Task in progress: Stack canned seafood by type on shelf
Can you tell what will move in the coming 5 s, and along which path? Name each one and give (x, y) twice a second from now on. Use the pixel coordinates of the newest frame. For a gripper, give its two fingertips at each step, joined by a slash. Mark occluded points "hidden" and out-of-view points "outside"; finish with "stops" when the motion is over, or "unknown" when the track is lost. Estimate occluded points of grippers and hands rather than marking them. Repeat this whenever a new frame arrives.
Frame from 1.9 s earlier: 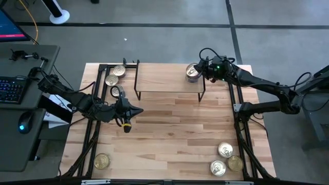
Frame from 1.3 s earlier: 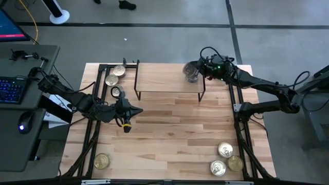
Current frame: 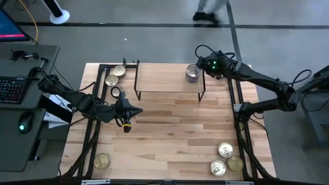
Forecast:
silver can with blue label: (222, 73) (222, 73) (222, 73) (222, 73) (222, 73) (222, 73) (222, 73) (222, 75) (223, 77) (224, 81) (225, 87)
robot's left gripper: (143, 110)/(143, 110) (143, 109)/(143, 109) (143, 108)/(143, 108) (141, 98)/(141, 98) (141, 93)/(141, 93) (141, 92)/(141, 92) (141, 92)/(141, 92) (141, 92)/(141, 92) (141, 92)/(141, 92) (141, 92)/(141, 92) (138, 90)/(138, 90)
robot's right gripper: (196, 64)/(204, 69) (214, 66)/(225, 67) (223, 70)/(229, 71) (222, 66)/(223, 66) (224, 71)/(224, 71) (224, 69)/(224, 69) (223, 72)/(223, 72) (223, 74)/(223, 74) (223, 79)/(223, 79) (225, 83)/(225, 83) (227, 86)/(227, 86)

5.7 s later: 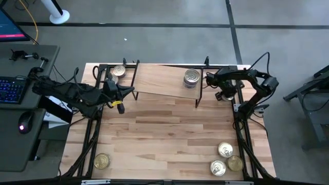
silver can with purple label: (192, 77) (192, 77) (192, 77) (192, 77) (192, 77) (192, 77) (192, 77) (191, 79) (189, 82) stops
silver can with blue label: (227, 95) (227, 95) (226, 95) (226, 95) (225, 95) (224, 100) (218, 107) (218, 111) (218, 114) (217, 116) (217, 117)
robot's right gripper: (235, 96)/(235, 96) (234, 95)/(234, 95) (232, 91)/(232, 91) (227, 97)/(227, 97) (227, 97)/(227, 97) (227, 103)/(227, 103) (222, 109)/(222, 109) (222, 115)/(222, 115) (223, 123)/(223, 123) (223, 120)/(223, 120) (220, 114)/(220, 114)

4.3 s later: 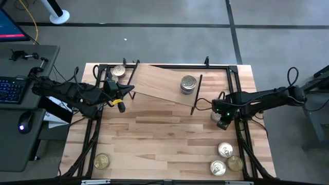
silver can with purple label: (189, 83) (189, 83) (189, 83) (189, 83) (189, 83) (188, 79) (188, 75) stops
silver can with blue label: (217, 116) (217, 116) (215, 120) (210, 127) (207, 129) (207, 129) (206, 127) (199, 127) (189, 130) (179, 133) (175, 134)
wooden shelf with black legs: (165, 86) (165, 86) (165, 86) (165, 86) (165, 86) (165, 82) (165, 78) stops
robot's left gripper: (135, 86)/(135, 86) (135, 86)/(135, 86) (135, 86)/(135, 86) (153, 105)/(153, 105) (169, 109)/(169, 109) (175, 99)/(175, 99) (174, 91)/(174, 91) (157, 86)/(157, 86) (151, 113)/(151, 113) (164, 127)/(164, 127) (172, 131)/(172, 131)
robot's right gripper: (224, 125)/(224, 125) (219, 113)/(219, 113) (219, 120)/(219, 120) (212, 129)/(212, 129) (209, 130)/(209, 130) (209, 130)/(209, 130) (208, 129)/(208, 129) (200, 129)/(200, 129) (177, 135)/(177, 135) (189, 136)/(189, 136) (188, 133)/(188, 133)

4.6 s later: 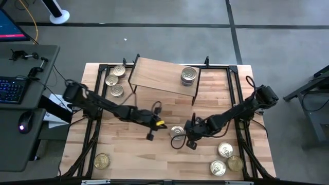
silver can with blue label: (177, 134) (175, 134) (172, 135) (168, 137) (166, 138) (166, 138) (171, 124) (178, 101) (185, 74) (189, 71) (190, 71)
robot's left gripper: (167, 129)/(167, 129) (171, 132)/(171, 132) (171, 133)/(171, 133) (162, 132)/(162, 132) (146, 121)/(146, 121) (143, 126)/(143, 126) (145, 117)/(145, 117) (138, 92)/(138, 92) (144, 98)/(144, 98) stops
robot's right gripper: (188, 135)/(188, 135) (188, 134)/(188, 134) (183, 135)/(183, 135) (174, 135)/(174, 135) (168, 139)/(166, 134) (170, 142)/(165, 133) (171, 138)/(169, 133) (176, 102)/(176, 95) (188, 74)/(189, 68) (190, 74)/(192, 67) (189, 77)/(190, 69)

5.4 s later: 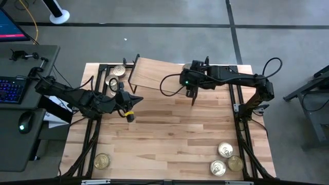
silver can with purple label: (189, 75) (189, 75) (189, 76) (189, 76) (189, 69) (190, 66) stops
silver can with blue label: (189, 71) (189, 71) (189, 71) (189, 71) (190, 65) (191, 61) stops
silver can with pink and blue label: (225, 150) (225, 150) (225, 150) (225, 150) (225, 150) (225, 150) hidden hidden hidden hidden (169, 132)
robot's left gripper: (143, 98)/(143, 98) (141, 96)/(141, 96) (140, 96)/(140, 96) (141, 98)/(141, 98) (142, 97)/(142, 97) (143, 98)/(143, 98) (153, 111)/(153, 111) (158, 114)/(158, 114) (150, 126)/(150, 126) (144, 131)/(144, 131) (147, 123)/(147, 123)
robot's right gripper: (188, 82)/(189, 73) (187, 87)/(189, 79) (190, 113)/(190, 113) (190, 100)/(190, 100) (193, 91)/(193, 91) (193, 95)/(193, 95) (201, 144)/(201, 144) (225, 152)/(225, 152) (213, 149)/(213, 149) (174, 138)/(174, 138) (173, 126)/(173, 126)

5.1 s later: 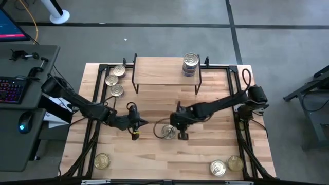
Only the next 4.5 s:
silver can with pink and blue label: (169, 132) (168, 132) (168, 132) (167, 133) (166, 134) (165, 129) (162, 118) (160, 114) stops
robot's left gripper: (148, 123)/(148, 123) (162, 130)/(162, 130) (164, 132)/(164, 132) (163, 133)/(163, 133) (161, 133)/(161, 133) (160, 134)/(160, 134) (156, 132)/(156, 132) (139, 124)/(139, 124) stops
robot's right gripper: (177, 128)/(177, 128) (181, 136)/(181, 136) (176, 133)/(176, 133) (174, 133)/(174, 133) (171, 131)/(171, 131) (164, 133)/(164, 133) (164, 129)/(164, 129) (163, 123)/(163, 122) (160, 115)/(166, 109) (158, 117)/(164, 111)

